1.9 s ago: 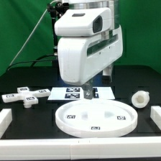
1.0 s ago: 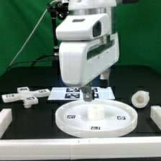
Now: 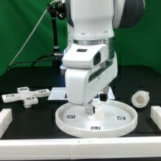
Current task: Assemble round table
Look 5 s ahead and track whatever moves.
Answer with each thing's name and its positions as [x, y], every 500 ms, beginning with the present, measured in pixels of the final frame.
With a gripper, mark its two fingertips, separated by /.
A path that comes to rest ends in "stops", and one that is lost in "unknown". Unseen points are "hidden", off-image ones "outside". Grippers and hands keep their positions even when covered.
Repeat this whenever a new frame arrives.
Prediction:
white round tabletop: [96, 118] [96, 118] [96, 118] [98, 121] [99, 124] [108, 125] [111, 125] stops
gripper: [92, 113]/[102, 102] [90, 118]/[101, 105] [92, 116]/[99, 108] [92, 116]/[99, 109] [95, 123]/[102, 115] [103, 125]/[109, 116] [108, 124]/[114, 116] [106, 127]/[114, 114] [100, 106]/[113, 96] [103, 96]/[118, 88] [99, 95]/[122, 89]

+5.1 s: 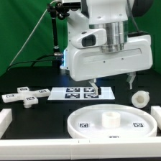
white cylindrical table leg: [141, 99] [141, 99] [141, 99] [141, 99] [141, 99] [141, 99] [141, 99] [140, 99] [139, 98] [138, 96] [136, 94]
gripper: [101, 95]/[125, 90] [102, 94]/[128, 91] [116, 90]/[140, 90] [127, 90]/[149, 92] [131, 94]/[154, 96] [124, 96]/[149, 97] [125, 95]/[151, 95] [125, 98]/[149, 98] [127, 100]/[152, 100] [131, 101]/[151, 102] [133, 101]/[148, 102]

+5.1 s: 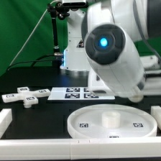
white cylindrical table leg: [136, 94] [132, 79] [124, 77] [115, 80] [107, 79] [100, 80] [87, 88] [75, 93] [86, 91] [96, 89] [102, 90]
gripper: [131, 100]/[146, 99] [122, 78]/[138, 76] [122, 79]/[138, 76] [106, 81]/[121, 75] [101, 85]/[114, 78] [90, 86]/[105, 77] [79, 87]/[97, 79] [57, 87]/[77, 85] [62, 87]/[82, 86] [88, 80]/[108, 78] [92, 81]/[111, 79]

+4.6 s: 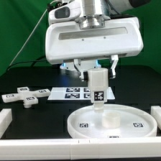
white round tabletop: [112, 125] [112, 125] [112, 125] [112, 125] [110, 124] [109, 125] stops
white cylindrical table leg: [98, 89] [103, 90] [108, 92] [110, 94] [108, 96] [108, 98] [108, 99] [108, 99] [108, 99] [109, 99] [112, 99]
gripper: [88, 80]/[108, 79] [95, 82]/[114, 80] [97, 84]/[116, 82] [102, 85]/[121, 83] [99, 89]/[118, 87] [99, 92]/[117, 91] [93, 93]/[122, 91] [90, 83]/[120, 81] [91, 83]/[121, 79] [103, 85]/[131, 77] [106, 84]/[132, 77]

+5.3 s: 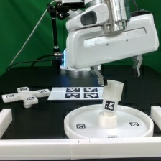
white round tabletop: [109, 125] [109, 125] [109, 125] [109, 125] [110, 125] [115, 124] stops
white cylindrical table leg: [112, 99] [112, 99] [112, 99] [111, 99] [111, 99] [114, 98] [111, 99] [112, 99] [116, 100] [118, 100] [119, 100]
gripper: [106, 85]/[133, 78] [110, 87]/[132, 81] [101, 92]/[123, 85] [105, 92]/[119, 88] [105, 92]/[119, 88] [105, 92]/[123, 88] [102, 90]/[119, 88] [107, 89]/[118, 89] [107, 89]/[122, 88] [106, 90]/[133, 87] [110, 90]/[139, 85]

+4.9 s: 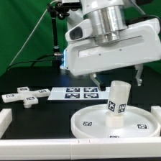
white cylindrical table leg: [119, 100] [119, 100] [119, 100] [119, 100] [119, 100] [119, 100] [118, 100] [117, 100] [115, 100] stops
gripper: [108, 91]/[137, 86] [113, 90]/[140, 84] [117, 93]/[135, 86] [131, 96]/[135, 89] [130, 98]/[124, 91] [128, 99]/[120, 92] [121, 99]/[117, 94] [120, 99]/[117, 94] [110, 100]/[119, 94] [108, 100]/[122, 95] [105, 100]/[123, 97]

